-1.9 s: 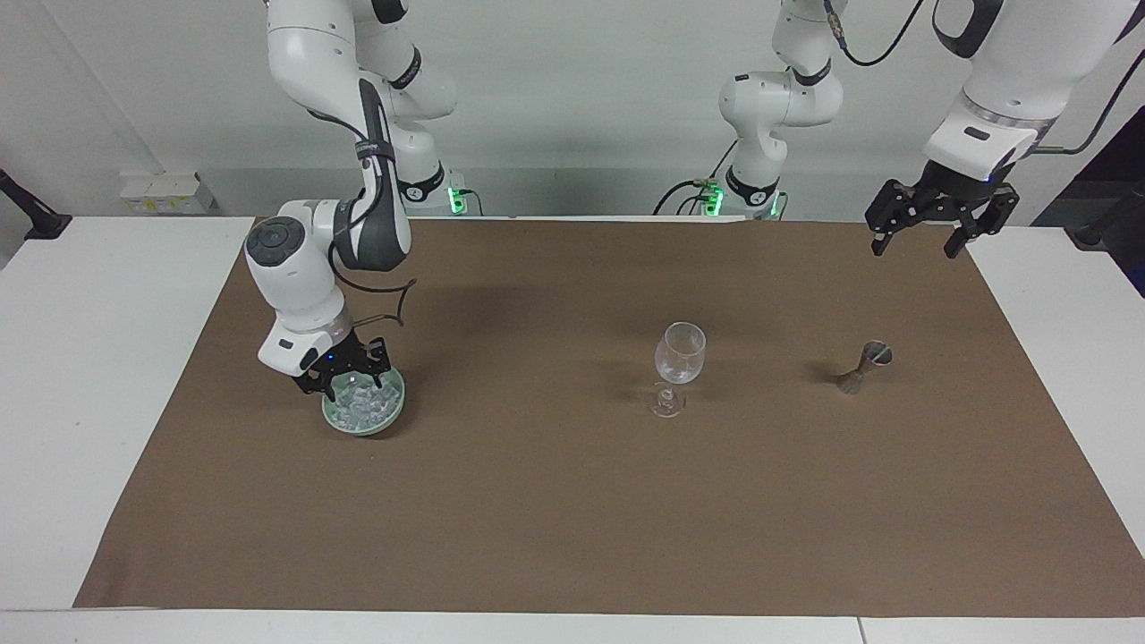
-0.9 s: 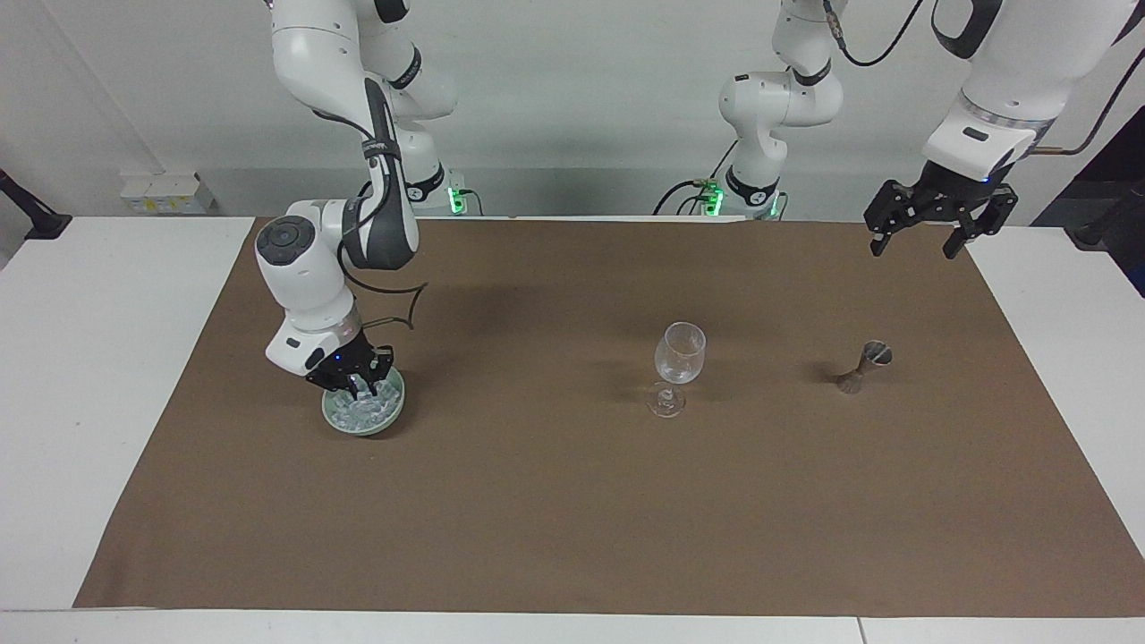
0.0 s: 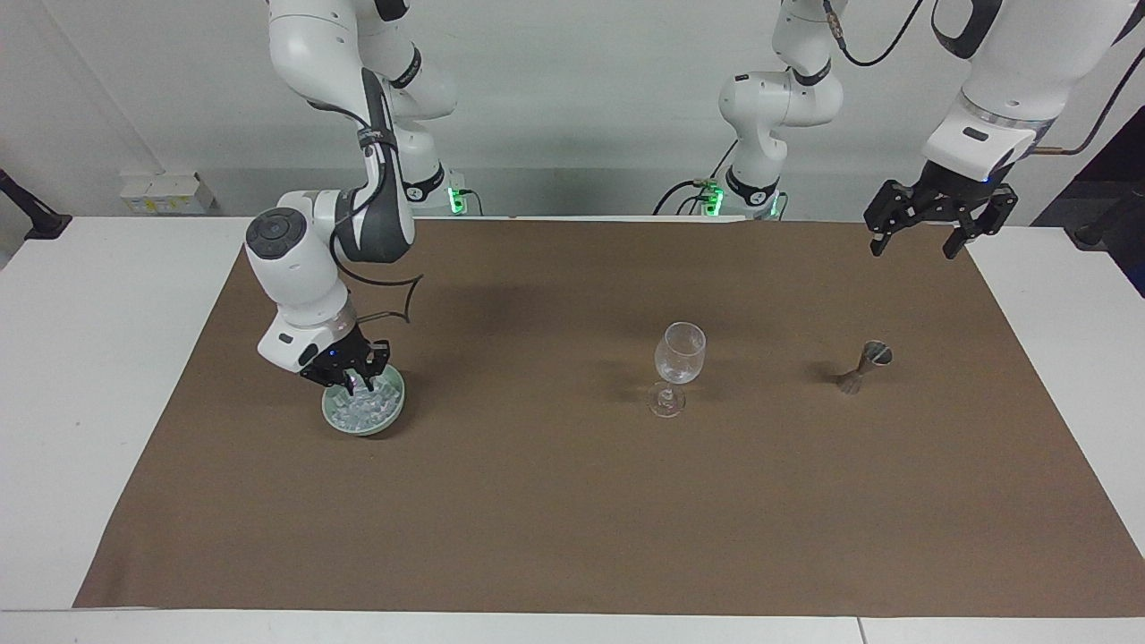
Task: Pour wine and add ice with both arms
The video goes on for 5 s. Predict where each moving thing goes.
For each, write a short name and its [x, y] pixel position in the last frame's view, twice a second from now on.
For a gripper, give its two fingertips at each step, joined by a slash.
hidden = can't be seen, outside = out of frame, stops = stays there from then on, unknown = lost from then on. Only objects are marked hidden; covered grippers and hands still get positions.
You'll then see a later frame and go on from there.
clear ice cube: [360, 386] [376, 324] [400, 308] [557, 278] [634, 298] [674, 316] [687, 332] [686, 336] [679, 366] stops
robot's right gripper: [340, 357]/[356, 354] [375, 314]/[392, 313] [471, 276]/[488, 276] [600, 279]/[616, 279] [659, 300]/[675, 300] [673, 314]/[688, 313] [683, 329]/[699, 329] [680, 334]/[700, 333] [681, 325]/[723, 323] [617, 330]/[678, 328] [450, 350]/[514, 359]

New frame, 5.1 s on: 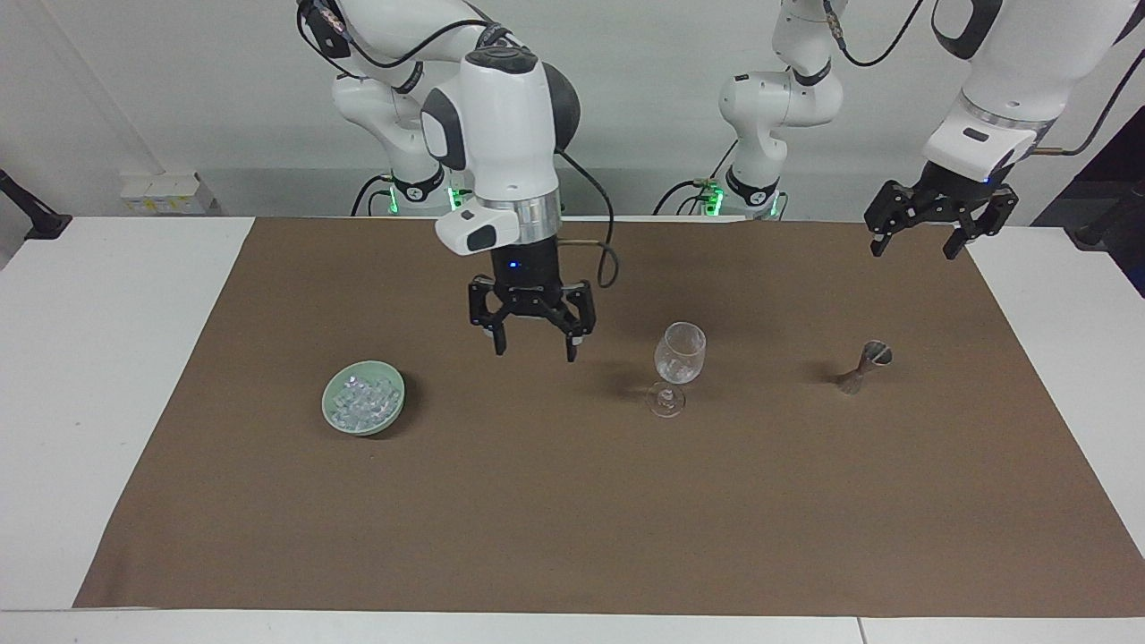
robot's left gripper: [879, 251]/[946, 253] [879, 251]/[946, 253] [879, 251]/[946, 253] [879, 251]/[946, 253] [880, 253]/[946, 253] [880, 254]/[945, 253] [880, 254]/[945, 253] [880, 254]/[945, 253] [879, 255]/[946, 255] [888, 254]/[954, 252] [908, 256]/[973, 252]
robot's right gripper: [432, 347]/[497, 357] [328, 275]/[391, 288] [267, 221]/[330, 233] [247, 213]/[305, 224] stops

